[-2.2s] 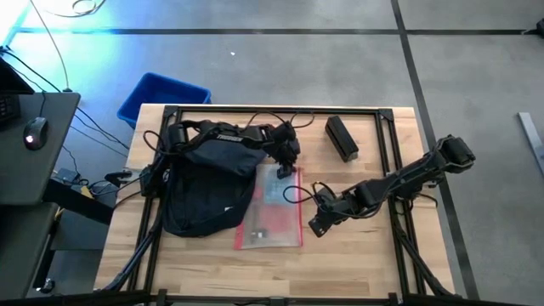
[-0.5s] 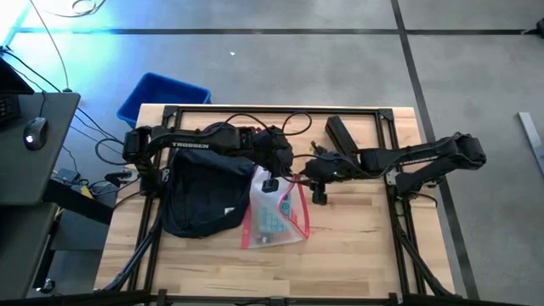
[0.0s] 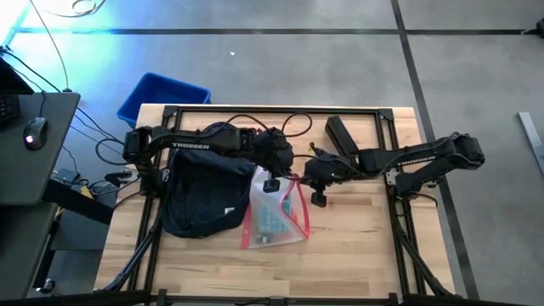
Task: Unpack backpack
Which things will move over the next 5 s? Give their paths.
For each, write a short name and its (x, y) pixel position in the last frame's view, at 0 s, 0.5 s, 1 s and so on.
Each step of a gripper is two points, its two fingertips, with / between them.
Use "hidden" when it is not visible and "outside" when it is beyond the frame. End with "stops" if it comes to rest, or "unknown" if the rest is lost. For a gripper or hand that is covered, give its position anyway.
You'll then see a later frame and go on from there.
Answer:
mesh zipper pouch with pink trim: (275, 208) (276, 207) (277, 205) (277, 200) (276, 196) (277, 194) (278, 192) (281, 200) (286, 209) (290, 219) (290, 221)
light blue calculator: (275, 212) (276, 212) (278, 211) (279, 208) (280, 206) (282, 205) (284, 203) (286, 208) (288, 214) (291, 221) (291, 222)
robot's left gripper: (291, 172)/(291, 172) (291, 167)/(291, 167) (291, 170)/(291, 170) (289, 172)/(289, 172) (283, 157)/(283, 157) (282, 157)/(282, 157) (281, 156)/(281, 156) (276, 162)/(276, 162) (266, 185)/(267, 186) (260, 183)/(262, 189) (259, 180)/(262, 185)
robot's right gripper: (301, 183)/(301, 183) (301, 198)/(301, 198) (304, 184)/(304, 184) (294, 180)/(298, 172) (292, 185)/(296, 174) (311, 207)/(312, 195) (310, 210)/(310, 209) (337, 186)/(337, 186) (333, 200)/(333, 200) (329, 203)/(329, 203) (327, 204)/(327, 204)

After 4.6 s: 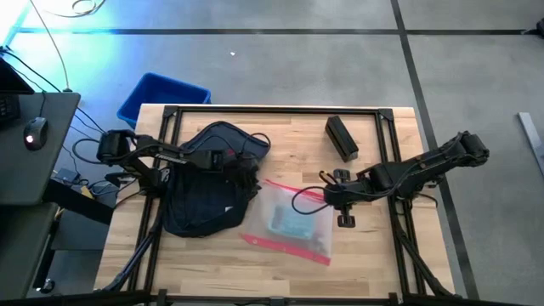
mesh zipper pouch with pink trim: (291, 221) (290, 221) (290, 222) (291, 214) (290, 205) (287, 204) stops
light blue calculator: (292, 222) (291, 221) (290, 221) (294, 217) (297, 212) stops
robot's left gripper: (258, 182)/(260, 188) (262, 182)/(265, 187) (271, 185)/(274, 189) (276, 184)/(276, 184) (273, 184)/(273, 184) (276, 188)/(276, 188) (276, 188)/(276, 188) (276, 184)/(276, 184) (276, 185)/(276, 185) (275, 189)/(275, 189) (269, 185)/(269, 185)
robot's right gripper: (329, 204)/(329, 204) (327, 204)/(327, 204) (326, 205)/(326, 205) (331, 198)/(331, 198) (341, 186)/(341, 182) (307, 183)/(307, 171) (282, 192)/(281, 178) (277, 185)/(277, 175) (284, 174)/(284, 173) (294, 169)/(294, 169) (314, 178)/(314, 178)

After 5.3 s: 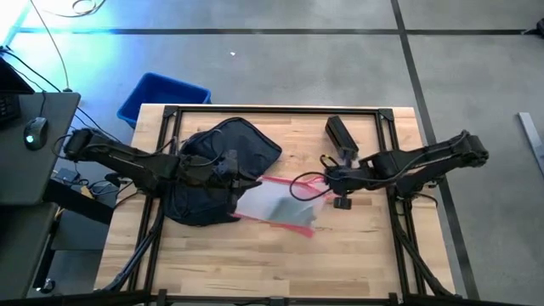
dark navy backpack: (218, 173) (218, 173) (218, 173) (218, 173) (218, 173) (218, 173) (218, 173) (218, 173) (217, 172) (223, 174) (256, 186)
mesh zipper pouch with pink trim: (282, 202) (286, 203) (299, 206) (309, 206) (309, 206) (301, 209) (293, 212) (289, 208) (298, 183) (310, 155) (314, 150)
light blue calculator: (292, 212) (292, 213) (304, 213) (309, 210) (309, 210) (302, 213) (295, 216) (290, 215) (296, 197) (304, 169) (309, 162)
robot's left gripper: (261, 183)/(261, 183) (253, 185)/(253, 185) (252, 185)/(252, 185) (256, 198)/(256, 198) (289, 213)/(289, 213) (291, 208)/(291, 208) (283, 205)/(283, 205) (281, 201)/(281, 201) (252, 184)/(252, 184) (231, 203)/(231, 203) (274, 179)/(274, 179)
robot's right gripper: (329, 178)/(329, 178) (353, 188)/(353, 188) (359, 189)/(359, 189) (342, 197)/(346, 189) (330, 190)/(338, 183) (318, 198)/(325, 192) (302, 210)/(309, 206) (299, 212)/(301, 211) (310, 191)/(311, 191) (323, 164)/(324, 164) (325, 160)/(326, 159)

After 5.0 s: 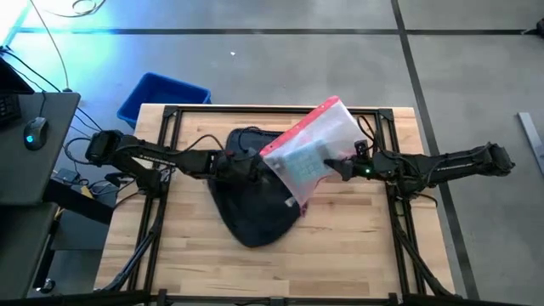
dark navy backpack: (256, 186) (264, 189) (264, 189) (263, 189) (263, 189) (265, 190) (268, 186) (272, 173) (274, 171) (270, 170) (257, 178)
mesh zipper pouch with pink trim: (314, 150) (319, 164) (314, 175) (308, 185) (304, 194) (303, 196) (305, 178) (311, 160) (295, 161) (280, 164) (267, 172)
light blue calculator: (309, 162) (315, 178) (309, 186) (302, 195) (296, 201) (296, 201) (295, 182) (300, 164) (287, 164) (275, 168) (264, 177)
robot's left gripper: (274, 179)/(274, 179) (256, 170)/(258, 176) (240, 142)/(246, 149) (229, 141)/(236, 147) (224, 149)/(231, 155) (232, 153)/(232, 153) (236, 142)/(236, 142) (218, 161)/(219, 163) (238, 180)/(240, 181) (252, 199)/(252, 199) (239, 202)/(239, 203)
robot's right gripper: (325, 160)/(326, 159) (333, 171)/(334, 171) (317, 200)/(319, 199) (311, 196)/(313, 196) (315, 196)/(316, 196) (311, 199)/(312, 199) (306, 185)/(308, 186) (311, 165)/(313, 166) (293, 167)/(295, 168) (273, 172)/(275, 173) (262, 190)/(267, 191)

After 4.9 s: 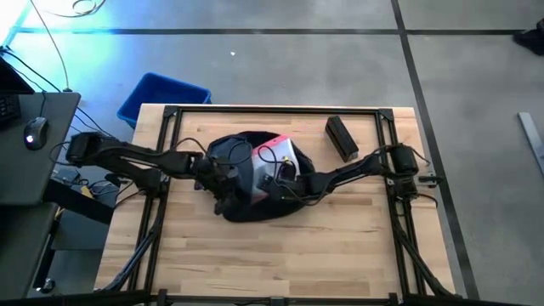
dark navy backpack: (259, 176) (248, 184) (248, 179) (248, 176) (248, 173) (250, 174) (253, 176) (258, 177) (255, 179) (254, 186) (252, 192)
mesh zipper pouch with pink trim: (269, 170) (260, 178) (260, 173) (262, 171) (263, 169) (264, 169) (265, 169) (267, 169) (264, 173) (260, 184) (254, 194)
light blue calculator: (265, 175) (258, 183) (258, 179) (260, 178) (262, 177) (263, 176) (264, 174) (267, 172) (268, 173) (267, 180) (264, 187)
robot's left gripper: (242, 205)/(242, 205) (235, 194)/(235, 195) (244, 189)/(244, 190) (230, 192)/(230, 192) (226, 181)/(226, 181) (252, 184)/(252, 184) (270, 180)/(270, 180) (261, 181)/(261, 181) (246, 182)/(246, 182) (236, 182)/(236, 182) (224, 174)/(224, 174)
robot's right gripper: (263, 185)/(265, 186) (258, 202)/(268, 200) (282, 182)/(294, 176) (304, 183)/(313, 179) (303, 182)/(303, 182) (299, 173)/(299, 173) (307, 164)/(312, 162) (306, 170)/(310, 169) (306, 171)/(306, 171) (302, 206)/(302, 206) (286, 215)/(291, 208)

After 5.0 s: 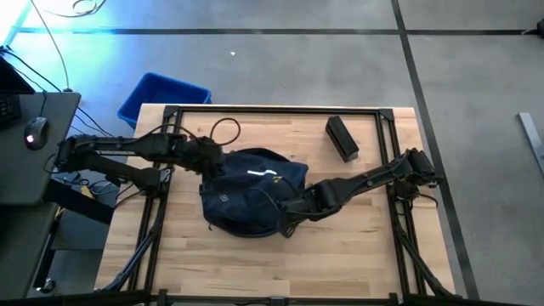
dark navy backpack: (252, 192) (229, 188) (228, 190) (227, 190) (229, 190) (256, 199) (264, 197) (267, 182) (267, 183) (269, 183) (268, 189)
mesh zipper pouch with pink trim: (254, 194) (230, 192) (230, 193) (228, 193) (231, 195) (257, 204) (264, 209) stops
light blue calculator: (264, 187) (243, 189) (242, 189) (241, 188) (241, 186) (260, 188) stops
robot's left gripper: (224, 174)/(224, 174) (210, 181)/(210, 181) (224, 178)/(224, 178) (216, 196)/(216, 196) (215, 192)/(215, 192) (230, 183)/(230, 183) (234, 183)/(234, 183) (235, 180)/(235, 180) (235, 174)/(235, 174) (235, 166)/(235, 166) (238, 162)/(238, 162)
robot's right gripper: (286, 215)/(291, 208) (258, 224)/(258, 212) (272, 216)/(267, 205) (280, 197)/(274, 188) (284, 196)/(284, 195) (293, 226)/(293, 226) (292, 131)/(292, 131) (289, 102)/(289, 101) (293, 91)/(303, 83) (324, 104)/(337, 95) (297, 87)/(311, 79)

